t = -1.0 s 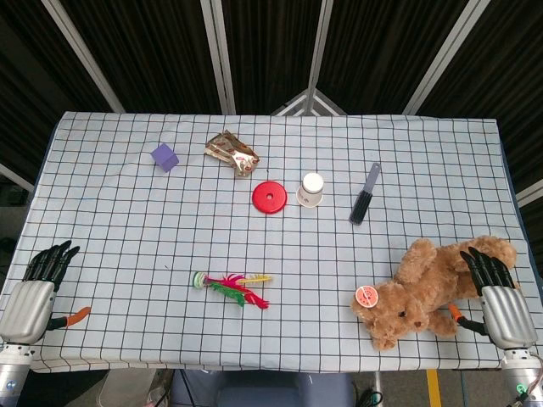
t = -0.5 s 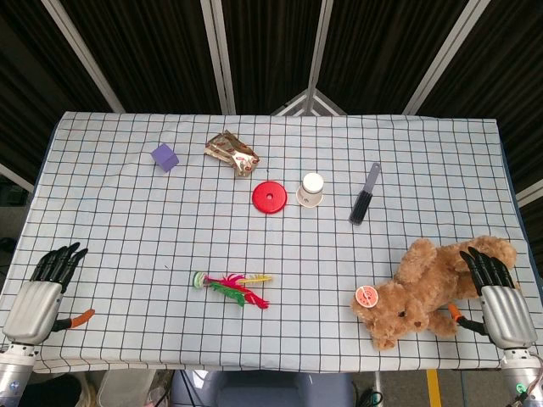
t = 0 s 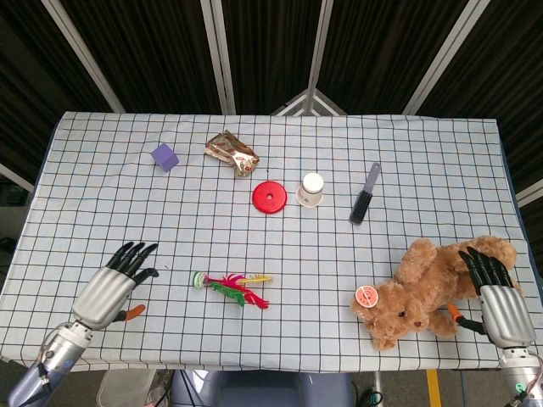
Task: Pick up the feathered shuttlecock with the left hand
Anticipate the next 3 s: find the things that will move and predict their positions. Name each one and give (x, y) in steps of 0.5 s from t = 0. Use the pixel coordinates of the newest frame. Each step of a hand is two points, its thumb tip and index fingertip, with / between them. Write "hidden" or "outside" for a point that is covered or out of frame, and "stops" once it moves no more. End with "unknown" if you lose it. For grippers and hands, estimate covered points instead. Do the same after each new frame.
colorful feathered shuttlecock: (231, 287) (231, 287) (231, 286) (229, 284) (216, 274) (200, 259) (202, 260)
left hand: (144, 307)/(158, 275) (208, 307)/(217, 290) (236, 304)/(243, 292) (234, 297)/(237, 291) (211, 278)/(213, 274) (185, 269)/(188, 264) (188, 270)/(190, 264)

